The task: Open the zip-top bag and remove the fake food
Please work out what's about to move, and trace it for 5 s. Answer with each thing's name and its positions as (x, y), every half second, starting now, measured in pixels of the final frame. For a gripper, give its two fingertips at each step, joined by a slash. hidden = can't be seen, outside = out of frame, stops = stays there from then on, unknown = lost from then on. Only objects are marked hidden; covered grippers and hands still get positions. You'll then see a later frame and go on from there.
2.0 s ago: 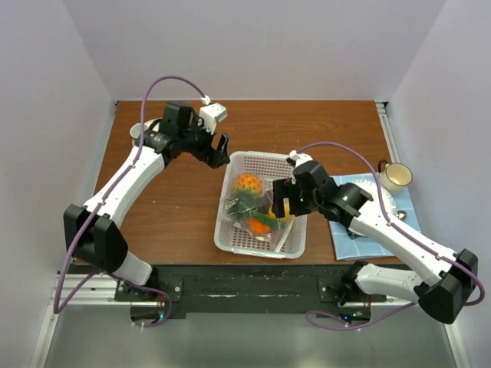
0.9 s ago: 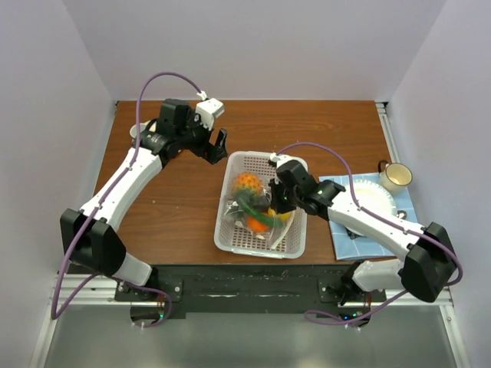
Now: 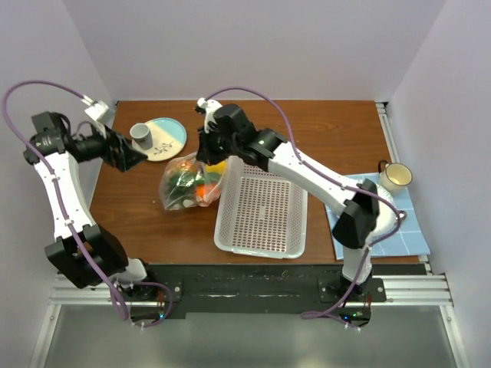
clear zip-top bag of fake food: (192, 182) (188, 188) (189, 192) (188, 192) (176, 189) (170, 182) (178, 186) (181, 184) stops
robot's left gripper: (131, 140)/(147, 154) (141, 163)/(155, 178) (165, 171)/(179, 184) (164, 172)/(180, 182) (156, 179)/(160, 182) (141, 192)/(148, 196) (143, 193)/(149, 198) stops
robot's right gripper: (198, 156)/(198, 156) (190, 175)/(190, 175) (190, 182)/(207, 175) (204, 174)/(220, 171) (198, 187)/(214, 182) (196, 185)/(215, 180) (181, 156)/(198, 153) (196, 170)/(213, 165) (198, 163)/(208, 160) (195, 168)/(206, 166) (203, 171)/(219, 167)

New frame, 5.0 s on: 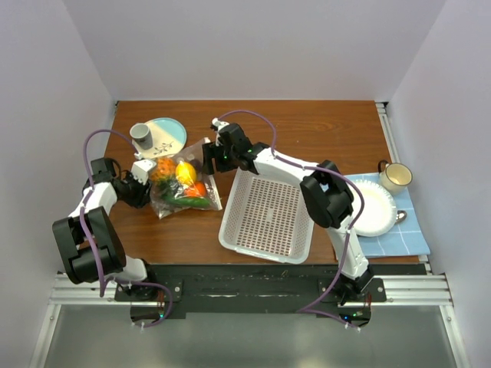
clear zip-top bag of fake food: (183, 182) (183, 180) (182, 177) (180, 195) (188, 193) (192, 186) (194, 184) (195, 183) (198, 179) stops
robot's left gripper: (144, 195)/(150, 200) (144, 195)/(150, 200) (127, 114)/(145, 133) (156, 139)/(162, 150) (163, 131)/(169, 144) (170, 125)/(173, 138) (181, 145)/(180, 145) (182, 141)/(181, 141) (174, 139)/(173, 138) (173, 131)/(173, 132) (178, 136)/(177, 138)
robot's right gripper: (203, 171)/(219, 167) (202, 165)/(202, 165) (191, 158)/(191, 158) (184, 177)/(184, 177) (192, 169)/(192, 169) (191, 164)/(191, 164) (191, 164)/(191, 164) (193, 162)/(193, 162) (199, 154)/(199, 154) (197, 155)/(197, 155) (194, 158)/(194, 158)

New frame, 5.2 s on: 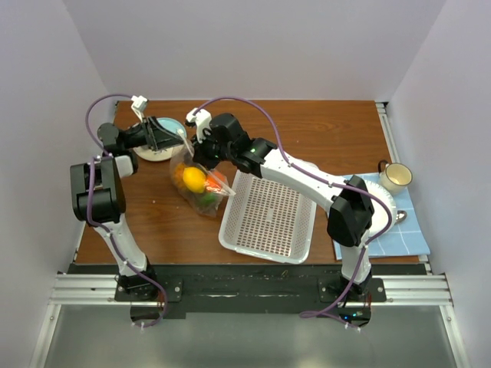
robot's left gripper: (184, 139)/(183, 141) (184, 139)/(184, 140) (181, 137)/(181, 138) (178, 135)/(178, 135) (181, 145)/(180, 145) (188, 150)/(188, 150) (188, 152)/(188, 152) (188, 151)/(188, 151) (188, 151)/(188, 151) (188, 151)/(188, 151) (186, 146)/(186, 146)
robot's right gripper: (194, 159)/(194, 159) (194, 159)/(196, 157) (195, 146)/(213, 133) (194, 132)/(200, 128) (194, 138)/(200, 134) (197, 137)/(205, 133) (200, 128)/(209, 125) (193, 132)/(200, 130) (189, 134)/(196, 132) (191, 133)/(194, 132) (191, 131)/(191, 131)

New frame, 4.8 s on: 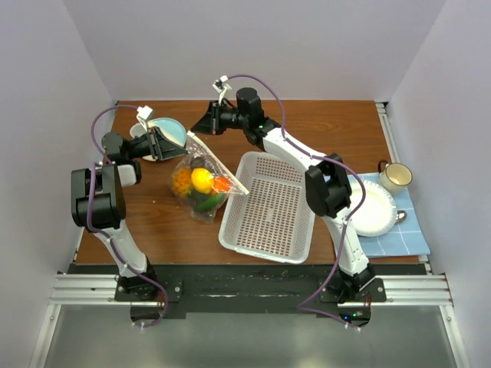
clear zip-top bag of fake food: (203, 180) (203, 180) (203, 180) (203, 180) (203, 181) (202, 181) (201, 182) (201, 182) (201, 183) (201, 185) (200, 192)
robot's right gripper: (191, 130)/(191, 130) (188, 137)/(197, 135) (190, 138)/(194, 137) (190, 137)/(194, 137) (190, 133)/(192, 133) (189, 133)/(192, 132) (189, 133)/(191, 133) (186, 135)/(188, 135) (185, 137)/(186, 137) (187, 141)/(188, 141) (199, 151)/(200, 150)

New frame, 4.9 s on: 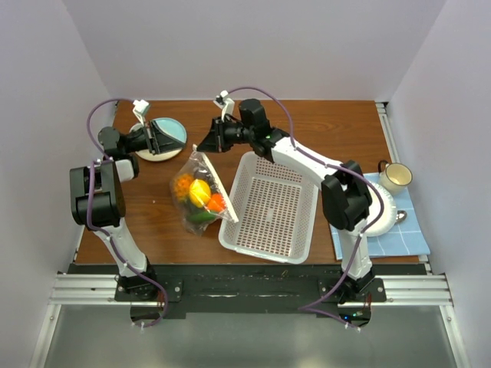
clear zip-top bag of fake food: (200, 193) (200, 189) (199, 184) (199, 182) (196, 181) (189, 171) (187, 172) (194, 178) stops
robot's left gripper: (185, 144)/(185, 144) (190, 140)/(188, 141) (195, 146)/(195, 146) (193, 146)/(193, 146) (191, 146)/(191, 146) (181, 138)/(181, 138) (176, 138)/(176, 138) (193, 147)/(193, 147) stops
robot's right gripper: (197, 150)/(198, 149) (194, 145)/(195, 144) (188, 136)/(188, 135) (189, 137)/(190, 137) (201, 149)/(202, 149) (216, 169)/(216, 168) (221, 197)/(224, 194) (216, 161)/(230, 150) (220, 163)/(229, 158) (216, 171)/(225, 166) (220, 171)/(229, 166)

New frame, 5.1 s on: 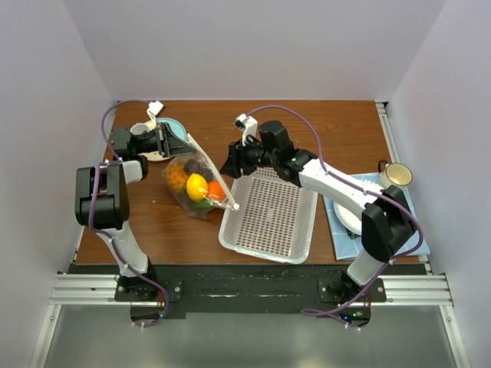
clear zip-top bag of fake food: (197, 181) (197, 181) (197, 182) (198, 180) (208, 164) (205, 163) (190, 169) (189, 171) (192, 170) stops
robot's left gripper: (196, 150)/(196, 150) (196, 150)/(196, 150) (198, 150)/(198, 150) (194, 137)/(192, 137) (163, 121)/(163, 124) (167, 155)/(167, 155) (144, 59)/(163, 70) (151, 141)/(172, 146) (158, 149)/(177, 157) (160, 157)/(177, 169) (157, 156)/(162, 158)
robot's right gripper: (220, 171)/(229, 166) (218, 172)/(227, 166) (215, 177)/(222, 172) (210, 173)/(210, 173) (215, 141)/(215, 141) (206, 153)/(206, 153) (190, 147)/(190, 147) (197, 153)/(197, 153) (202, 151)/(202, 151) (202, 147)/(202, 147) (208, 147)/(208, 147)

